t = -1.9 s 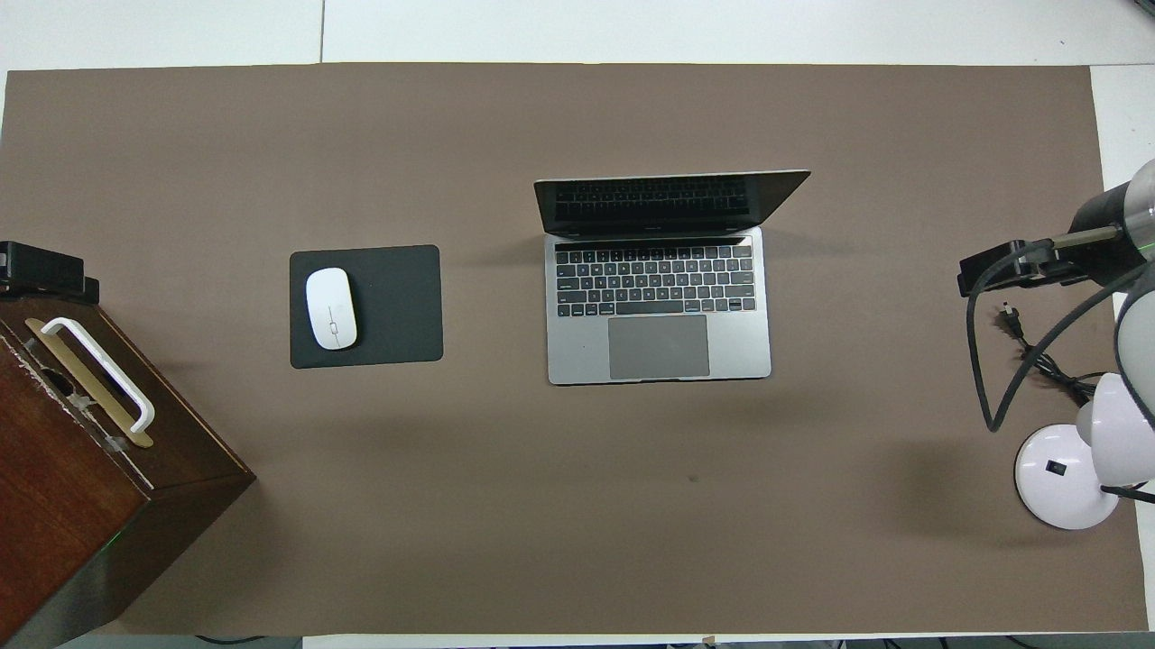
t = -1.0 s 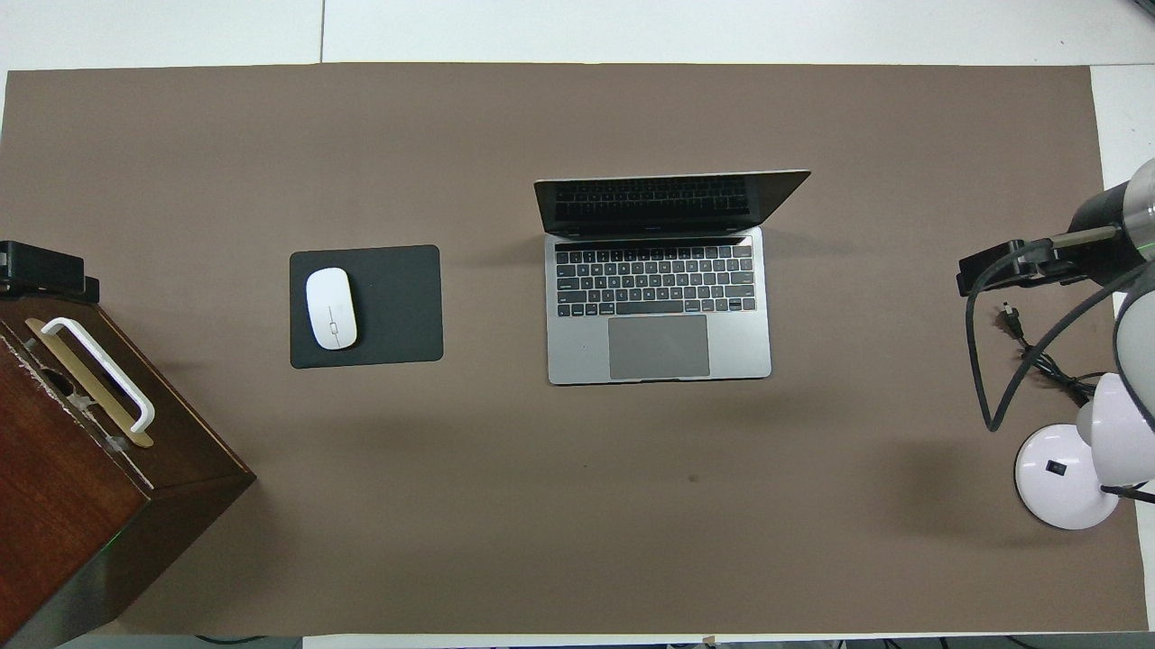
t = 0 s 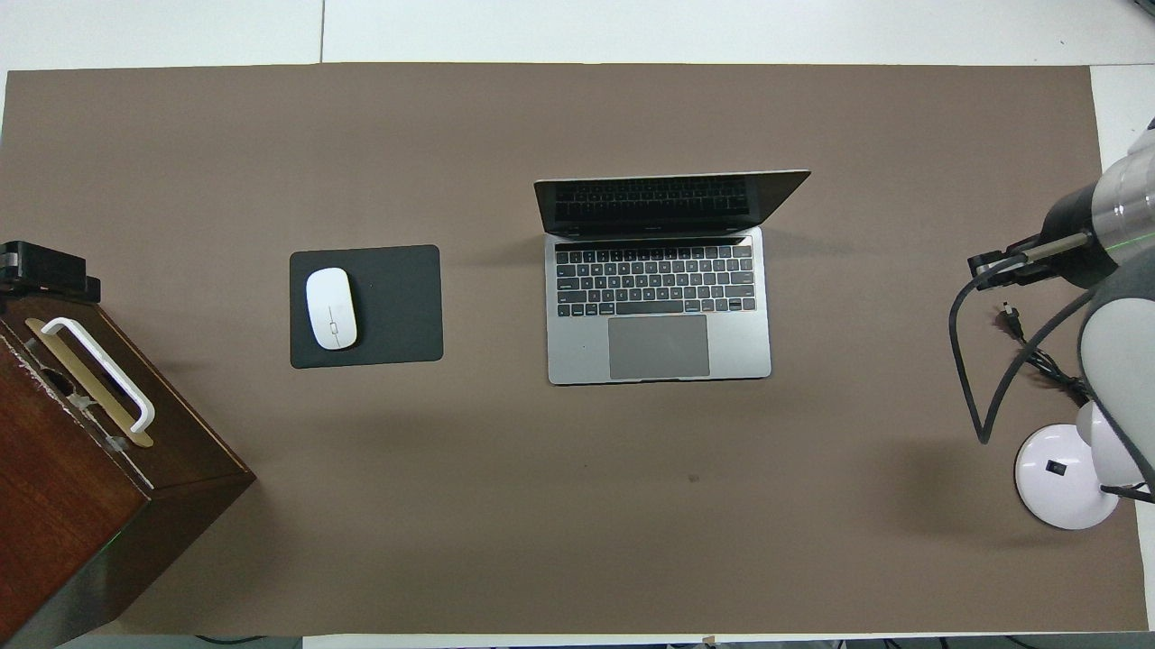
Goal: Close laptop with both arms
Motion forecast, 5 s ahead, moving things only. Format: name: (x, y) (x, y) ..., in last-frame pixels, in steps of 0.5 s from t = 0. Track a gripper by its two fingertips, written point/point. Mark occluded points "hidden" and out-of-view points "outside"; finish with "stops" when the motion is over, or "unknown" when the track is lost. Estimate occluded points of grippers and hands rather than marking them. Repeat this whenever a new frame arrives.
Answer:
robot's left gripper: (87, 290)/outside (57, 283)/(51, 284) (86, 234)/(85, 234) (267, 254)/(266, 254) (367, 305)/(366, 305) (462, 334)/(462, 333) (530, 345)/(529, 344) (552, 348)/(552, 347) (565, 347)/(564, 347) stops
robot's right gripper: (981, 278)/(981, 279) (987, 267)/(986, 267) (937, 233)/(936, 233) (885, 199)/(884, 199) (845, 165)/(844, 165) (809, 141)/(808, 141) (745, 138)/(744, 139) (731, 145)/(731, 145) (720, 165)/(720, 165) (715, 177)/(714, 177) (707, 193)/(707, 193)

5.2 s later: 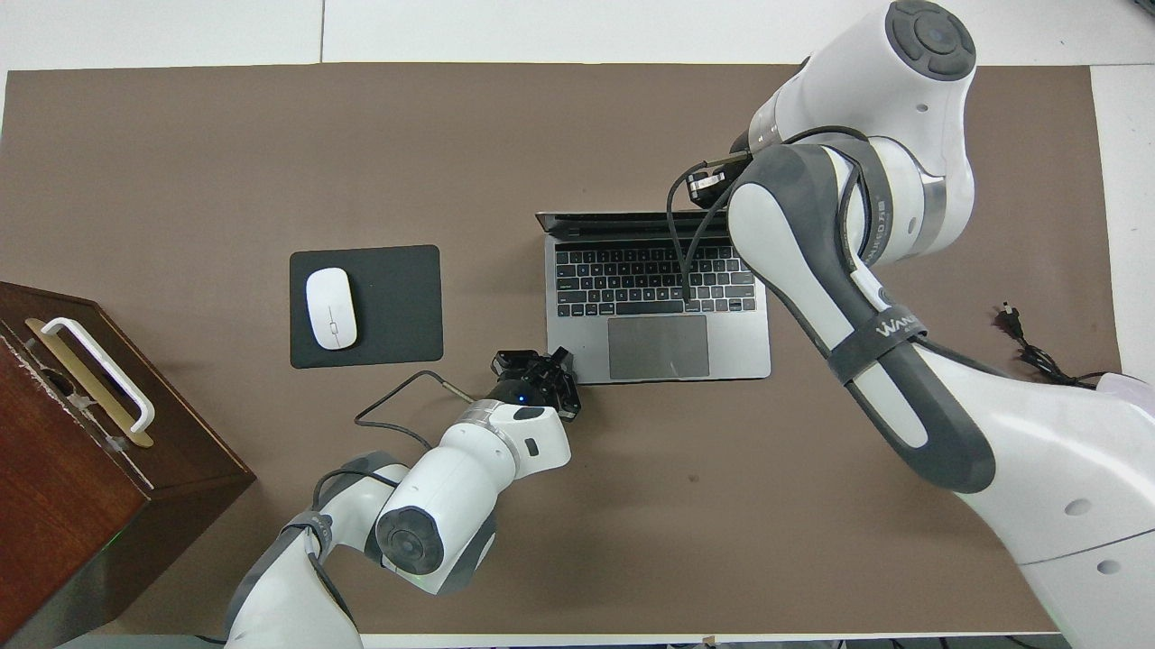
robot's right gripper: (708, 205)/(708, 205) (712, 235)/(712, 235) (717, 265)/(717, 265) (720, 282)/(720, 282) (723, 296)/(723, 296) (725, 309)/(724, 309) (726, 317)/(725, 317) (721, 322)/(720, 322) (725, 313)/(724, 313) (791, 282)/(790, 282) (901, 284)/(839, 293)

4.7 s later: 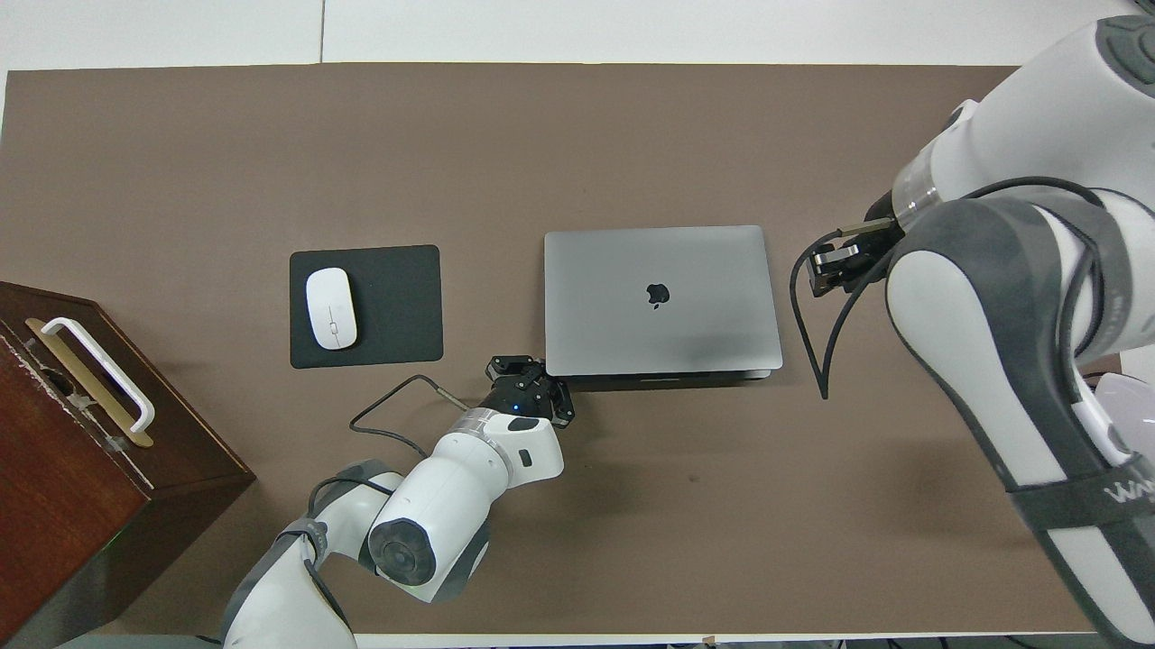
robot's left gripper: (557, 355)/(556, 355) (557, 356)/(556, 355) (534, 380)/(534, 380) (478, 411)/(478, 411) (381, 405)/(380, 404) (316, 392)/(253, 375) (255, 361)/(169, 358) (178, 317)/(85, 322) (96, 285)/outside (120, 296)/(22, 308) (118, 316)/(20, 322)
robot's right gripper: (840, 283)/(815, 286) (939, 295)/(854, 309) (976, 308)/(887, 322) (996, 307)/(905, 318) (1007, 311)/(914, 323) (1009, 314)/(916, 326) (1012, 303)/(919, 314) (1023, 303)/(929, 312) stops

